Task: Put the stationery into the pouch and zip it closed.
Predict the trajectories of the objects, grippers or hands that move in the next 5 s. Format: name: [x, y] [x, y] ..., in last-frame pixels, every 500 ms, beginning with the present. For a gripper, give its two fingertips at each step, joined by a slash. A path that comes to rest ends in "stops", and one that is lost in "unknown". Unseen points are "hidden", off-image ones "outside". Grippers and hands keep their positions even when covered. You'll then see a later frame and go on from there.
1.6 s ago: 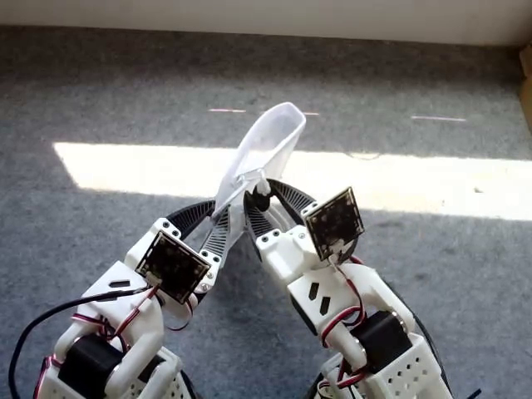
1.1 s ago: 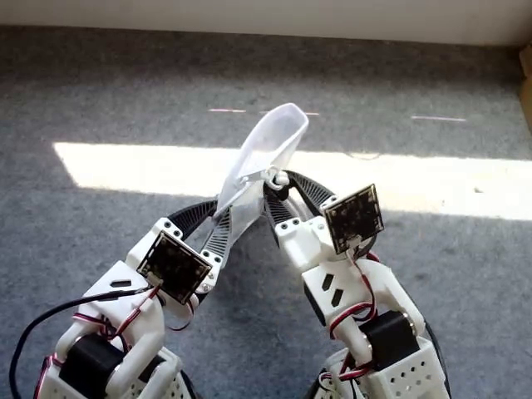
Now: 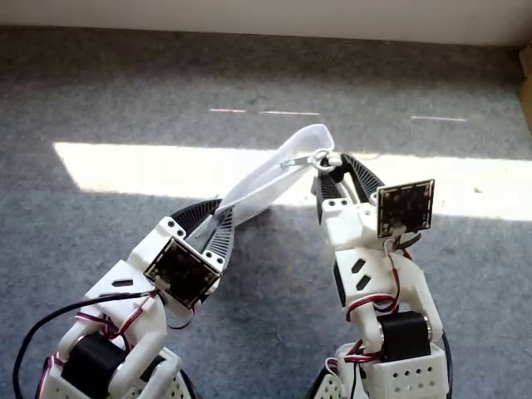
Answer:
translucent white zipper pouch: [262, 185] [267, 186] [272, 187] [279, 187] [285, 186] [295, 190] [312, 198] [329, 206] [283, 223] [269, 221] [229, 218]
left gripper: [224, 199]/[233, 206] [224, 199]/[233, 206] [224, 199]/[233, 206] [222, 200]/[230, 206] [222, 199]/[230, 204] [213, 197]/[220, 201] [189, 190]/[194, 193] [165, 183]/[169, 185] [92, 170]/[96, 170] [91, 170]/[95, 171] [79, 172]/[83, 173]
right gripper: [320, 167]/[342, 154] [338, 168]/[361, 154] [357, 168]/[380, 155] [365, 168]/[390, 155] [373, 169]/[399, 156] [375, 168]/[402, 155] [370, 165]/[397, 153] [365, 163]/[391, 151] [274, 186]/[297, 170] [259, 184]/[297, 165] [234, 198]/[257, 184]

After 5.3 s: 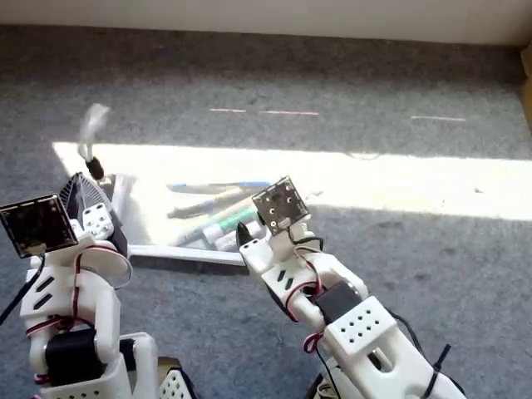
left gripper: [77, 173]/[81, 174] [76, 169]/[81, 170] [102, 179]/[106, 181] [124, 190]/[128, 191] [131, 198]/[136, 199] [137, 203]/[143, 203] [147, 227]/[153, 228] [151, 242]/[156, 243] [154, 257]/[160, 259] [155, 263]/[161, 265] [155, 263]/[161, 265]
right gripper: [240, 222]/[262, 209] [257, 212]/[278, 201] [276, 213]/[289, 207] [292, 217]/[298, 215] [292, 231]/[298, 230] [296, 234]/[301, 233] [310, 268]/[316, 265] [312, 276]/[318, 272] [315, 283]/[321, 279] stops

